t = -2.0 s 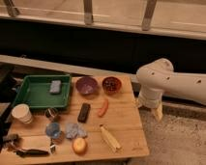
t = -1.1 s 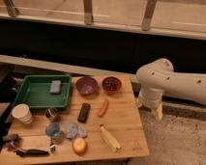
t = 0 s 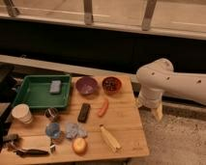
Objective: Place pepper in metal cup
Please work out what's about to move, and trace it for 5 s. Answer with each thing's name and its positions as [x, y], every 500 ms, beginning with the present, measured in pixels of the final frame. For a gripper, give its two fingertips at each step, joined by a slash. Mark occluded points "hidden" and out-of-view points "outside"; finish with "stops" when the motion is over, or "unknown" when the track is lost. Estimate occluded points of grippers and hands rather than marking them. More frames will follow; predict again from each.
robot's right gripper: [138, 108]/[161, 119] [138, 107]/[161, 118] [132, 101]/[153, 110] [116, 94]/[136, 103] [116, 94]/[136, 103] [104, 94]/[122, 101] [99, 95]/[117, 101] [99, 95]/[117, 101] [96, 95]/[113, 100] [96, 98]/[113, 103] [98, 98]/[115, 103]

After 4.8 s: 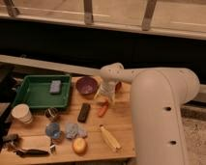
orange-red pepper: [104, 108] [103, 108] [102, 107] [95, 103] [89, 98] [83, 94] [78, 95] [72, 96] [59, 97] [51, 98] [46, 98]
robot's right gripper: [97, 98]/[114, 103] [99, 99]/[114, 104] [104, 102]/[109, 104] [106, 99]/[107, 100] [101, 90]/[102, 90] [85, 87]/[86, 87] [86, 87]/[87, 87] [73, 87]/[74, 87] [58, 90]/[59, 89] [51, 92]/[52, 91] [48, 91]/[49, 91]

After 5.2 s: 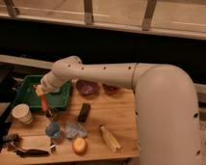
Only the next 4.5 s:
orange-red pepper: [42, 98] [38, 100] [41, 103] [42, 104] [44, 104] [47, 104] [49, 107] [50, 109] [50, 112] [49, 113]
small metal cup: [52, 115] [52, 115] [52, 115] [52, 115] [52, 115] [52, 115] [51, 115] [52, 117] [53, 119] [53, 120]
robot's right gripper: [43, 91]/[44, 91] [37, 93]/[39, 92] [40, 97]/[41, 96] [41, 98]/[43, 97] [43, 97]/[44, 97] [46, 97]/[47, 96] [46, 102]/[53, 98] [41, 106]/[58, 98] [41, 104]/[59, 96] [42, 103]/[59, 94]

